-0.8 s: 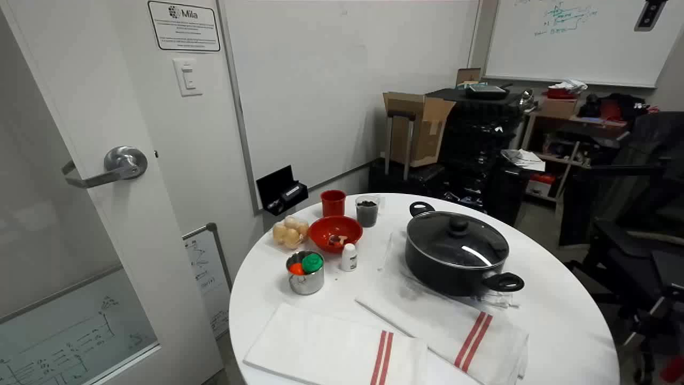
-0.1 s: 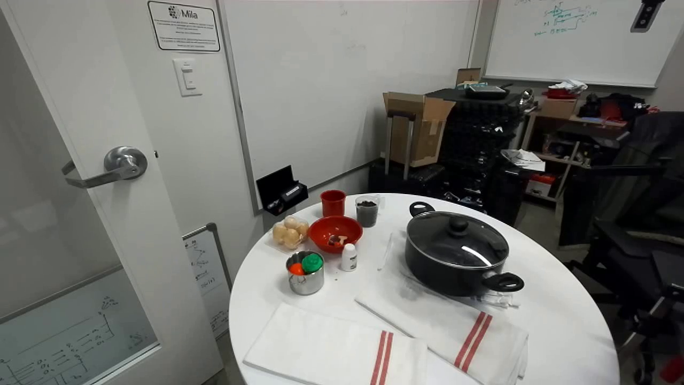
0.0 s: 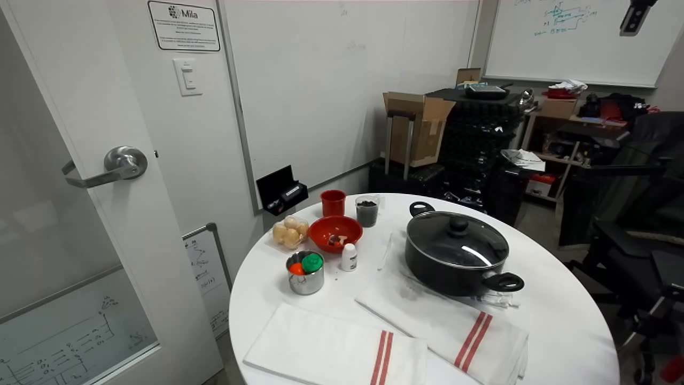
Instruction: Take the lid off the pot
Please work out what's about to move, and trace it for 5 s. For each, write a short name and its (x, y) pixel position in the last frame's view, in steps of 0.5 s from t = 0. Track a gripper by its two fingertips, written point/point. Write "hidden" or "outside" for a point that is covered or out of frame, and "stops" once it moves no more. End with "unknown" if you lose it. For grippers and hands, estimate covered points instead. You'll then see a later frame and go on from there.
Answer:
gripper: (627, 28)/(626, 35) (553, 65)/(564, 70) (507, 105)/(519, 109) (482, 138)/(491, 145) (465, 164)/(468, 174) (459, 185)/(458, 198) (463, 203)/(458, 217) (465, 214)/(460, 228) (465, 217)/(459, 231) (465, 222)/(460, 233) (464, 224)/(461, 232)

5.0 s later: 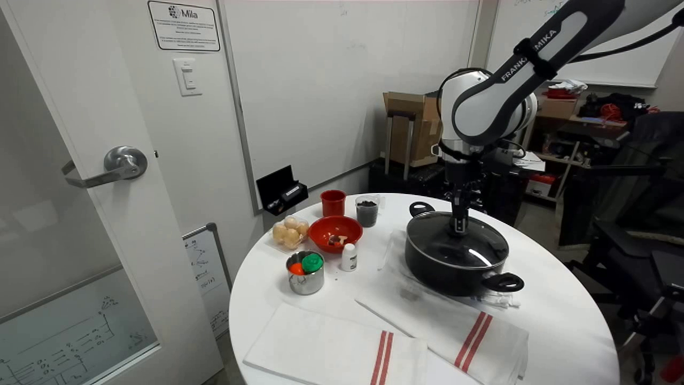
glass lid with black knob: (457, 238) (458, 232) (457, 220) (446, 204) (424, 201) (404, 208) (395, 226) (393, 259) (392, 301) (398, 329) (401, 340)
gripper: (464, 224)/(461, 232) (465, 222)/(462, 230) (465, 207)/(462, 215) (453, 186)/(452, 195) (428, 183)/(432, 194) (405, 183)/(415, 195) (391, 201)/(407, 212) (386, 230)/(406, 240) (382, 270)/(404, 278) (386, 300)/(409, 307) (390, 311)/(412, 319)

